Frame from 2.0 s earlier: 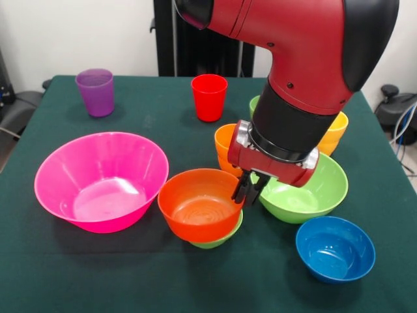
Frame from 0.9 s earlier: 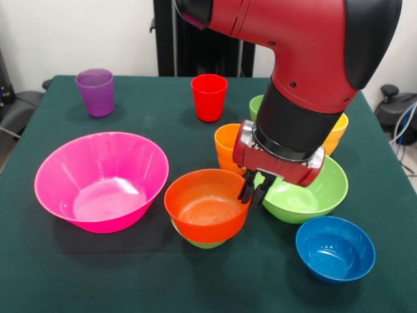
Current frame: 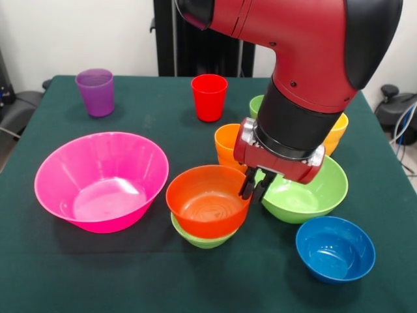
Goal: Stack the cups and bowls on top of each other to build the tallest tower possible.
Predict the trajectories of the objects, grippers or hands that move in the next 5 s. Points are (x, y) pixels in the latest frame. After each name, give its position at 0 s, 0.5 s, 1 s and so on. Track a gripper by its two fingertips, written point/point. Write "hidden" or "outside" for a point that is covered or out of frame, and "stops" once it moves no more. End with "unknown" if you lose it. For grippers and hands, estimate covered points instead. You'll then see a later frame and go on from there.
orange bowl: (208, 201) (208, 198) (214, 198) (219, 208) (200, 209) stops
small green bowl: (207, 220) (207, 220) (207, 220) (216, 221) (202, 224) stops
gripper: (252, 200)/(252, 200) (251, 197)/(251, 197) (255, 197)/(255, 197) (279, 197)/(252, 187) (277, 190)/(250, 181) (275, 191)/(248, 181) (275, 194)/(248, 184) (278, 177)/(251, 168) (286, 154)/(257, 144) (276, 147)/(248, 135) (268, 156)/(241, 145)

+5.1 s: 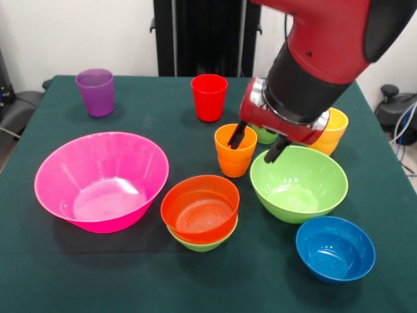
large green bowl: (298, 185) (298, 185) (298, 185) (298, 185) (298, 185) (298, 185) (298, 185) (301, 185) (307, 185) (315, 185) (319, 185)
gripper: (267, 158)/(241, 148) (269, 179)/(243, 169) (277, 179)/(251, 170) (285, 181)/(259, 170) (307, 183)/(281, 171) (328, 186)/(306, 172) (329, 190)/(309, 174) (335, 190)/(315, 175) (335, 194)/(316, 178) (335, 205)/(316, 189) (336, 201)/(318, 185)

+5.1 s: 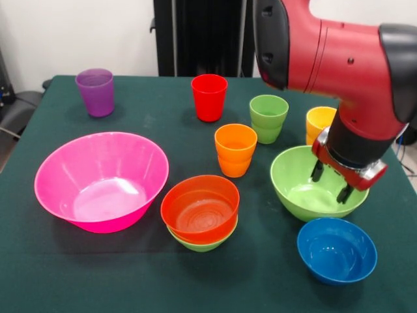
large green bowl: (319, 185) (319, 185) (319, 185) (319, 185) (319, 185) (319, 185) (318, 184) (313, 180) (310, 174) (312, 159) (303, 141)
gripper: (338, 200)/(319, 183) (348, 175)/(328, 158) (354, 175)/(333, 158) (362, 192)/(339, 175) (364, 205)/(343, 187) (365, 217)/(344, 199) (356, 222)/(336, 204) (341, 210)/(341, 210) (344, 202)/(344, 202) (348, 182)/(348, 182) (343, 171)/(343, 171)

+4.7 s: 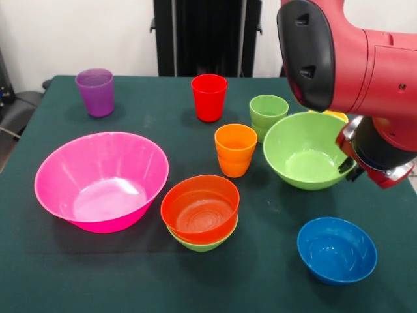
large green bowl: (313, 150) (296, 135) (260, 126) (229, 92) (257, 71) (280, 83) (280, 129) (253, 155) (229, 149) (217, 148) (195, 145)
gripper: (347, 178)/(347, 178) (336, 167)/(336, 167) (301, 157)/(301, 157) (273, 132)/(273, 132) (295, 107)/(295, 107) (335, 92)/(335, 92) (339, 139)/(339, 139) (305, 178)/(305, 178) (278, 176)/(278, 176) (264, 173)/(264, 173) (245, 172)/(245, 172)

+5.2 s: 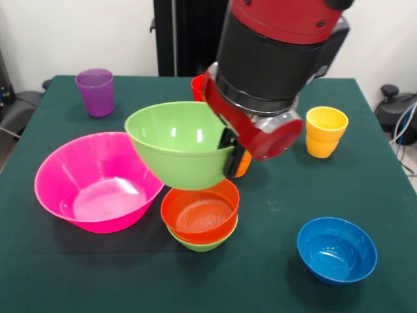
large green bowl: (183, 144) (162, 145) (157, 153) (128, 185) (133, 199) (149, 175) (153, 142) (155, 132) (166, 140) (180, 159) (187, 177)
gripper: (227, 171)/(227, 171) (201, 174)/(201, 174) (197, 181)/(197, 181) (172, 213)/(172, 213) (172, 232)/(172, 232) (190, 209)/(190, 209) (196, 169)/(196, 169) (202, 161)/(202, 161) (213, 169)/(213, 169) (227, 191)/(227, 191) (233, 209)/(233, 209)

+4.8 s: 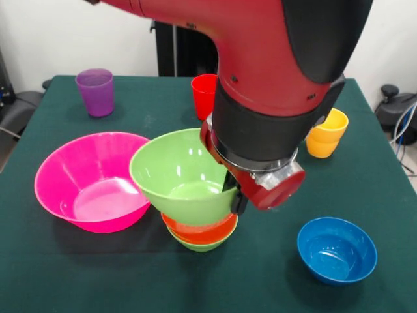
large green bowl: (187, 176) (188, 179) (191, 178) (193, 177) (197, 177) (197, 176) (195, 176) (196, 176) (199, 175) (204, 173) (203, 173)
gripper: (231, 206)/(231, 206) (232, 212)/(232, 212) (234, 211)/(234, 211) (237, 210)/(237, 210) (242, 209)/(242, 209) (242, 209)/(242, 209) (240, 209)/(240, 209) (240, 209)/(240, 209) (242, 208)/(242, 208) stops

